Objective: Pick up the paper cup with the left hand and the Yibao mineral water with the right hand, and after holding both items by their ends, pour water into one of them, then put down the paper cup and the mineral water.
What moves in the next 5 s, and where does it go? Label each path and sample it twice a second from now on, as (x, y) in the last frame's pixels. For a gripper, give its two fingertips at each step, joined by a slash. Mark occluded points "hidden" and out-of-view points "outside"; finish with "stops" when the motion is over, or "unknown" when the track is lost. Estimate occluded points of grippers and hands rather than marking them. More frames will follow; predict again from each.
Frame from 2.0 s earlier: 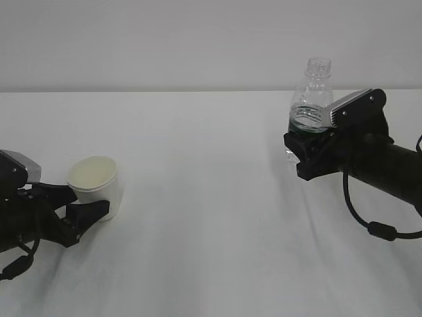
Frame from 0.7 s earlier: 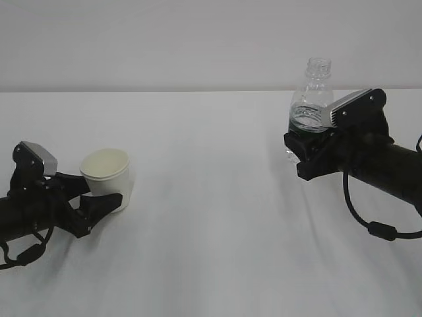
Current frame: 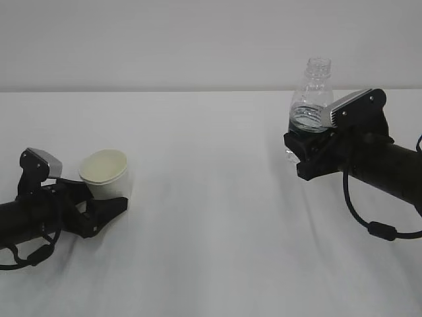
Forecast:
white paper cup: (105, 181) (112, 180) (117, 180) (118, 179) (118, 179) (118, 179) (117, 176) (114, 169) (110, 163) (114, 166) (127, 176)
clear water bottle with green label: (310, 114) (310, 114) (310, 114) (310, 114) (311, 114) (311, 114) (312, 108) (312, 102) (311, 99) (315, 91) (318, 87)
robot's left gripper: (104, 190)/(124, 203) (117, 190)/(137, 204) (117, 181)/(137, 195) (119, 176)/(138, 191) (119, 175)/(138, 190) (120, 176)/(138, 189) (121, 170)/(139, 183) (118, 168)/(136, 182) (117, 171)/(135, 185) (117, 162)/(135, 177) (137, 173)/(152, 191)
robot's right gripper: (289, 139)/(310, 127) (289, 139)/(310, 127) (289, 139)/(310, 127) (289, 139)/(310, 127) (289, 139)/(310, 127) (289, 139)/(310, 127) (290, 134)/(311, 121) (290, 132)/(311, 118) (292, 126)/(314, 111) (294, 118)/(315, 101) (296, 118)/(317, 101)

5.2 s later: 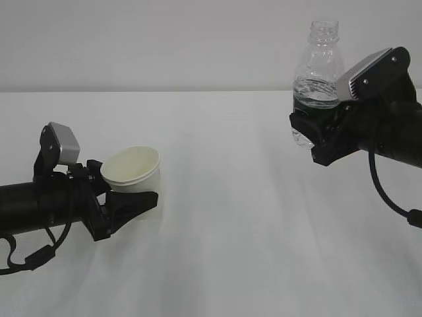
white paper cup: (133, 181) (151, 194) (162, 192) (173, 185) (187, 194) (196, 203) (203, 208) (218, 214) (222, 206) (223, 205) (229, 208)
clear water bottle with green label: (317, 88) (316, 89) (318, 86) (321, 80) (327, 79) (330, 81) (330, 84) (334, 89) (336, 110) (333, 113) (332, 117)
robot's left gripper: (140, 178)/(154, 196) (155, 188)/(168, 209) (178, 197)/(189, 221) (183, 187)/(194, 212) (196, 187)/(205, 214) (205, 197)/(214, 226) (206, 206)/(214, 236) (223, 211)/(230, 244) (228, 198)/(236, 230) (228, 200)/(236, 232) (231, 192)/(239, 222)
robot's right gripper: (295, 119)/(316, 102) (294, 121)/(315, 104) (292, 119)/(313, 101) (297, 115)/(317, 95) (305, 117)/(326, 96) (304, 118)/(325, 96) (305, 125)/(325, 101) (310, 128)/(330, 104) (312, 146)/(332, 122) (311, 149)/(330, 123) (310, 153)/(328, 126)

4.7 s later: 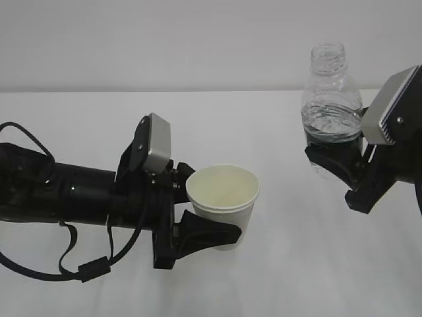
white paper cup: (223, 205) (233, 211) (241, 216) (244, 215) (247, 213) (248, 212) (249, 212) (249, 213) (258, 222) (259, 217) (259, 217)
clear water bottle with green label: (332, 115) (332, 119) (332, 123) (332, 128) (333, 132) (333, 136) (333, 141) (332, 144) (331, 150) (330, 154) (330, 154)
robot's left gripper: (228, 199)/(236, 231) (232, 194)/(240, 225) (245, 213)/(253, 247) (245, 205)/(254, 237) (246, 204)/(255, 238) (254, 205)/(262, 241) (254, 206)/(262, 242) (254, 207)/(261, 243) (263, 216)/(270, 254) (263, 212)/(271, 249) (263, 210)/(271, 247)
robot's right gripper: (310, 152)/(329, 125) (311, 154)/(329, 127) (315, 158)/(331, 129) (316, 159)/(331, 129) (325, 165)/(337, 133) (326, 166)/(338, 134) (330, 168)/(339, 135) (331, 169)/(338, 135) (332, 169)/(337, 135) (333, 171)/(335, 137) (334, 167)/(335, 133)

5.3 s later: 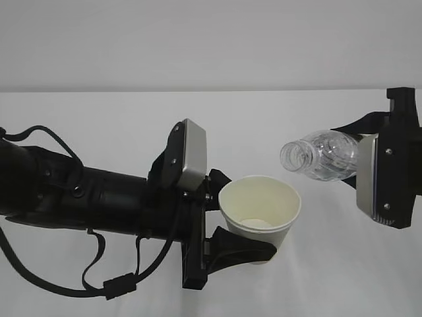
clear water bottle with green label: (330, 155) (330, 155) (329, 153) (329, 153) (329, 152) (328, 146) (328, 148) (321, 155) (320, 155) (320, 146) (319, 135)
robot's right gripper: (334, 169)/(334, 135) (334, 165)/(332, 131) (334, 168)/(331, 134) (333, 161)/(329, 127) (333, 161)/(328, 127) (332, 153)/(327, 119) (332, 154)/(326, 121) (325, 159)/(316, 126) (326, 159)/(317, 126) (326, 138)/(318, 105) (326, 139)/(318, 106)

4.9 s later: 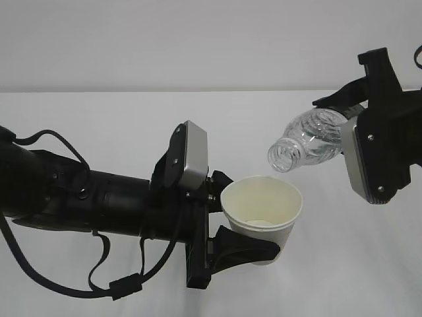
clear water bottle with green label: (318, 134) (319, 137) (319, 141) (320, 143) (321, 141) (324, 137) (326, 133) (327, 131) (327, 130) stops
robot's right gripper: (326, 139)/(318, 106) (326, 141)/(317, 108) (326, 143)/(316, 111) (327, 144)/(316, 113) (327, 141)/(316, 109) (330, 134)/(320, 101) (331, 135)/(320, 102) (331, 130)/(320, 97) (331, 119)/(320, 86) (333, 122)/(320, 90) (333, 123)/(320, 91)

